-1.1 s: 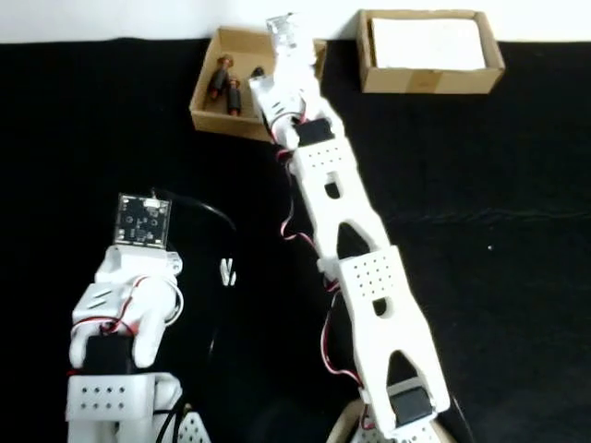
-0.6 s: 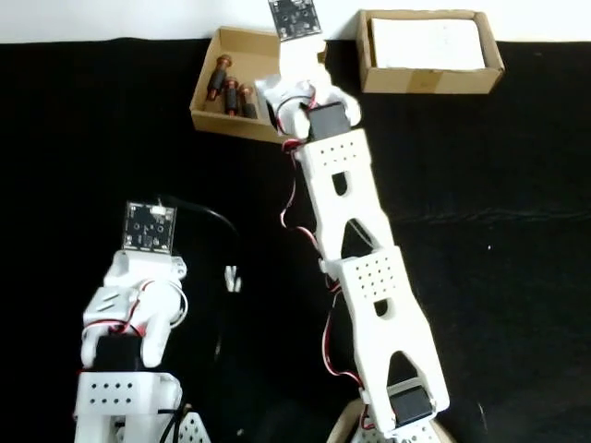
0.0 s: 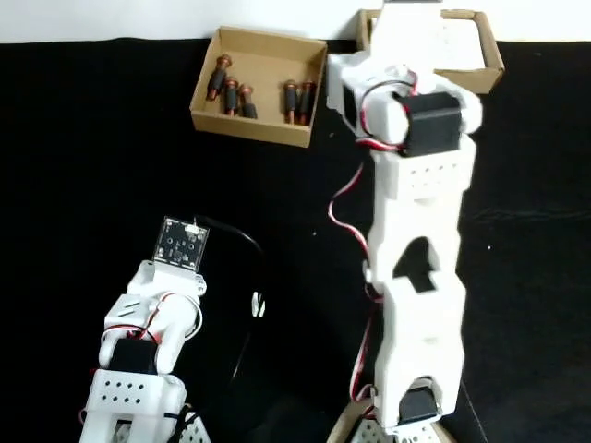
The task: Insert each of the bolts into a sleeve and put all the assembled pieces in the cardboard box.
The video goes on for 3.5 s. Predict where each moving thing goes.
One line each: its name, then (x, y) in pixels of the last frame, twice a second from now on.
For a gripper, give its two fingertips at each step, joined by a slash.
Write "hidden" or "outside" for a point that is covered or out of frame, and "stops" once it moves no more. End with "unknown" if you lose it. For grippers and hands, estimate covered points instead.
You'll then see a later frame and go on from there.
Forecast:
right gripper: (363, 113)/(387, 113) (367, 219)/(383, 218) (368, 303)/(378, 302) (370, 312)/(379, 311) stops

